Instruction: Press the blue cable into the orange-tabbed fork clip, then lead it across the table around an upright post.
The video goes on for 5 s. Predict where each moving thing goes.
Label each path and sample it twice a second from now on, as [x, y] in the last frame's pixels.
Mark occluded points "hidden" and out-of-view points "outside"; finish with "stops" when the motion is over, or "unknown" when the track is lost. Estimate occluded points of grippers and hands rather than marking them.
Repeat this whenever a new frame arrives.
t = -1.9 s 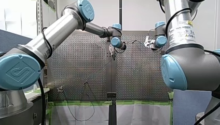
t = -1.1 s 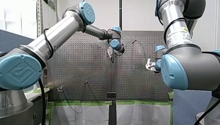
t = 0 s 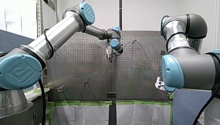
robot's left gripper: [121, 50] [121, 50] [120, 50] [121, 51] [119, 53] [117, 54] [119, 50] [121, 42] [130, 38] [131, 42] [132, 36]
robot's right gripper: [167, 87] [168, 94] [168, 103] [168, 103] [168, 103] stops

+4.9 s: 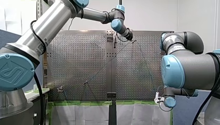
robot's left gripper: [132, 37] [134, 33] [133, 36] [132, 38] [129, 39] [128, 39] [128, 39] [128, 39] [127, 39] [125, 35] [124, 28]

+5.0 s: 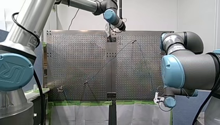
robot's left gripper: [124, 28] [120, 20] [118, 20] [118, 26] [116, 33] [113, 40] [110, 47] [105, 55] [100, 64] [96, 76] [95, 77]

